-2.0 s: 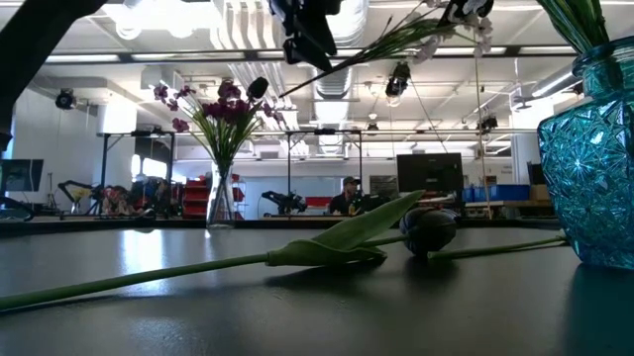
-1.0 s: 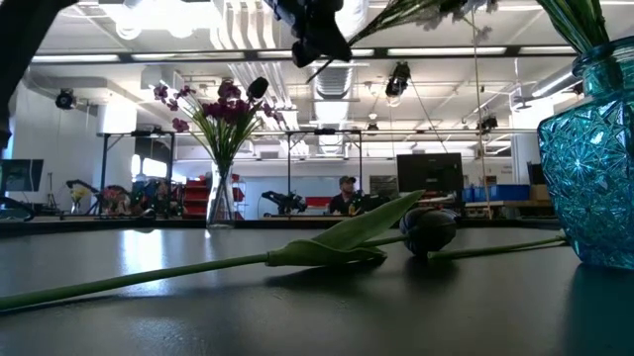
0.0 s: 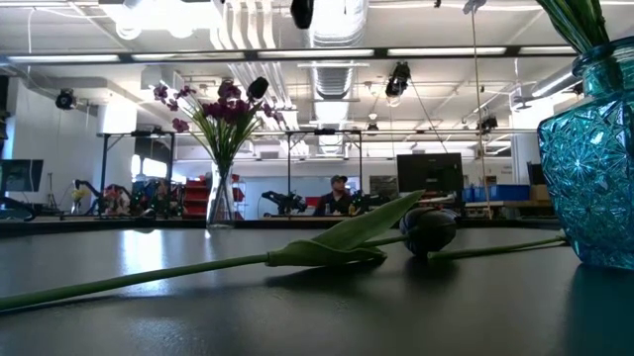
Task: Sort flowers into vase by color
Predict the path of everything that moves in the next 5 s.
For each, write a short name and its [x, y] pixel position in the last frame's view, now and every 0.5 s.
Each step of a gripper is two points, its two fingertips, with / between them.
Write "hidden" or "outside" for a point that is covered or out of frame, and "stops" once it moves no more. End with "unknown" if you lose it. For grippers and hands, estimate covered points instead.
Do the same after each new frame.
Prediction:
white flower sprig: hidden hidden hidden hidden [486, 10] hidden [624, 8] [612, 15] [603, 22] stops

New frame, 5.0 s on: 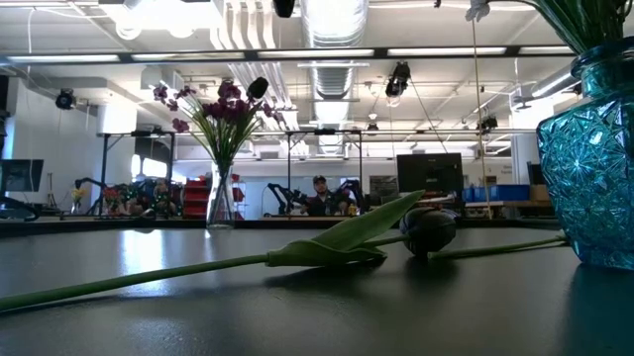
white flower sprig: [600, 26] [598, 28] [598, 28] [592, 30] [589, 30] stops
dark tulip with green leaves: [292, 253] [292, 253] [292, 253] [292, 253] [292, 253] [292, 253] [292, 253] [291, 256] [289, 259] [287, 262] [280, 260]
robot's left gripper: outside outside outside outside outside outside [191, 29]/[191, 27] [221, 130]/[230, 95] [244, 247]/[259, 247] [232, 263]/[233, 263] [244, 114]/[245, 114]

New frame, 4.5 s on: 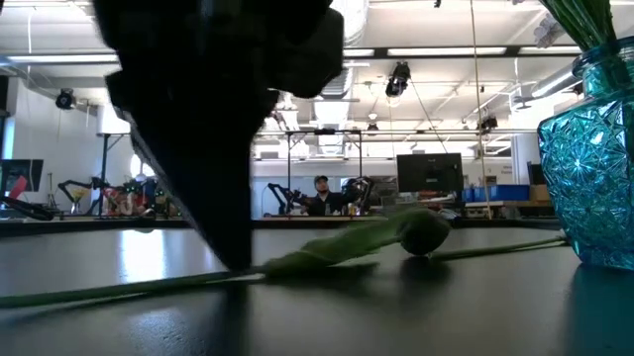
dark tulip with green leaves: [287, 262] [280, 260] [273, 259] [266, 257] [266, 257] [271, 260] [267, 252] [267, 254] [266, 255] [263, 255] [265, 183]
robot's left gripper: [232, 263]/[233, 263] [244, 114]/[245, 114] [257, 237]/[270, 223] [252, 234]/[252, 233] [268, 155]/[273, 149] [286, 273]/[309, 263] [274, 212]/[274, 212] [269, 134]/[271, 132] [276, 233]/[283, 226] [272, 264]/[277, 264] [271, 192]/[271, 192]

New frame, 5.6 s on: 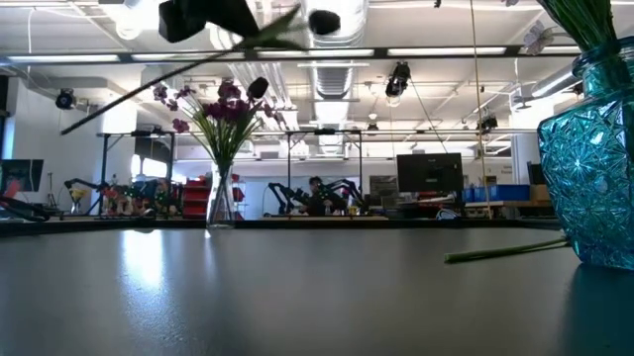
dark tulip with green leaves: [233, 49] [221, 44] [210, 36] [214, 35] [224, 31] [227, 30] [225, 30] [223, 30] [223, 32] [226, 32] [236, 43]
robot's left gripper: [255, 43]/[255, 43] [252, 19]/[252, 19] outside outside outside outside outside outside outside [206, 15]/[204, 5] [175, 9]/outside

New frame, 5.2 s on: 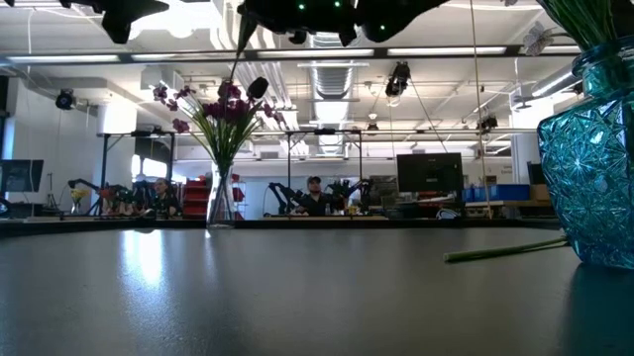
dark tulip with green leaves: [241, 47] [241, 71] [234, 91] [230, 93] [232, 83] [237, 81] [233, 98] [231, 106] [231, 110] [228, 121] [227, 126]
robot's left gripper: [171, 8]/outside [170, 10]/outside [169, 13]/[167, 2] [169, 12]/[167, 1] [169, 12]/[167, 1] [168, 12]/[167, 1] [168, 11]/[167, 3] [168, 15]/[166, 7] stops
robot's right gripper: [247, 10]/[247, 10] [250, 32]/[250, 32] [244, 54]/[244, 54] [239, 60]/[239, 60] [236, 52]/[236, 52] [242, 48]/[242, 48] [234, 63]/[236, 64] [232, 58]/[241, 62] [237, 64]/[237, 65] [233, 75]/[233, 76] [232, 79]/[237, 81]

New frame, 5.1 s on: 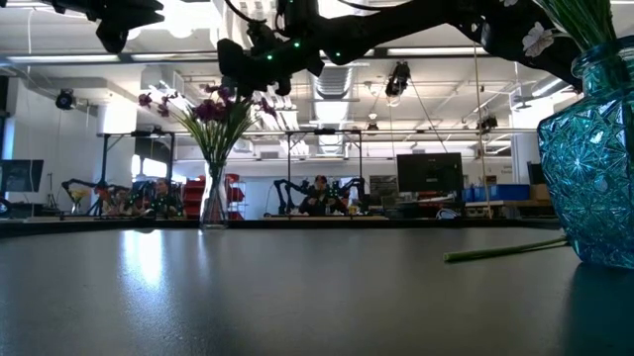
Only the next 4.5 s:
green flower stem: [530, 246] [530, 246] [530, 246] [530, 246] [530, 246] [530, 246] [530, 246] [530, 246] [530, 247] [541, 236]
robot's left gripper: [166, 20]/[165, 12] [166, 19]/[165, 12] [166, 25]/[165, 17] [176, 57]/[176, 57] [207, 61]/[207, 61] [223, 63]/[223, 63] [230, 69]/[230, 69] [222, 71]/[222, 71] [220, 70]/[220, 70] [217, 65]/[217, 65]
robot's right gripper: [232, 79]/[238, 81] [231, 66]/[242, 70] [252, 34]/[259, 37] [330, 14]/[330, 14] [346, 61]/[346, 61] [436, 85]/[436, 85] [532, 153]/[544, 155] [570, 200]/[615, 198] [575, 238]/[608, 240] [560, 230]/[561, 230]

